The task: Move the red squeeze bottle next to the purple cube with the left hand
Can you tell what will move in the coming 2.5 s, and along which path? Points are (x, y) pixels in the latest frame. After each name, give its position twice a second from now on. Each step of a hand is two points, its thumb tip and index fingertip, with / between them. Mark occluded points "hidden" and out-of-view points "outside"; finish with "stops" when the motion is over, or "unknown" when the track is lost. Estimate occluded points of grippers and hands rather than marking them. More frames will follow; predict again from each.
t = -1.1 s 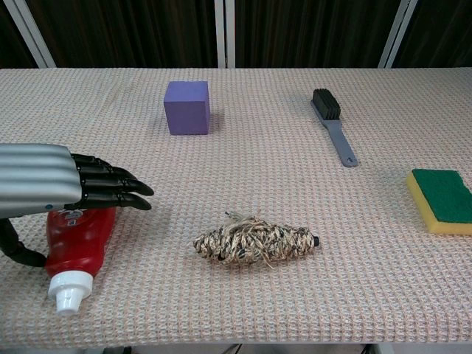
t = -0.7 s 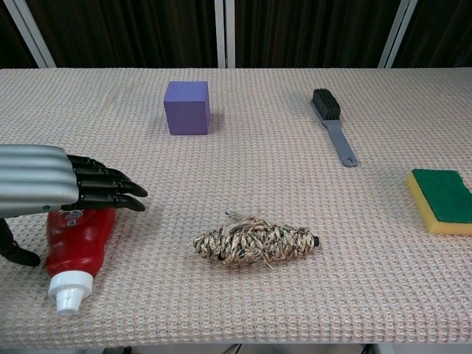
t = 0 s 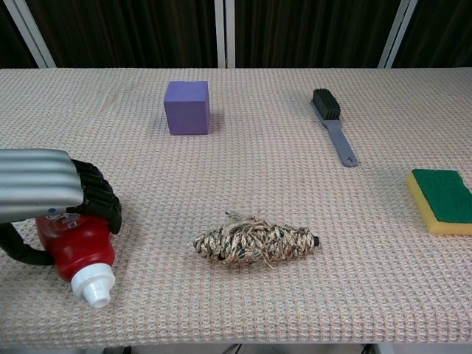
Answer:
red squeeze bottle: (76, 242) (127, 184) (226, 141) (264, 147) (253, 156) (253, 156)
five-fingered robot hand: (53, 260)/(115, 231) (110, 209)/(165, 176) (214, 165)/(254, 132) (252, 163)/(293, 124) (232, 155)/(296, 93) outside

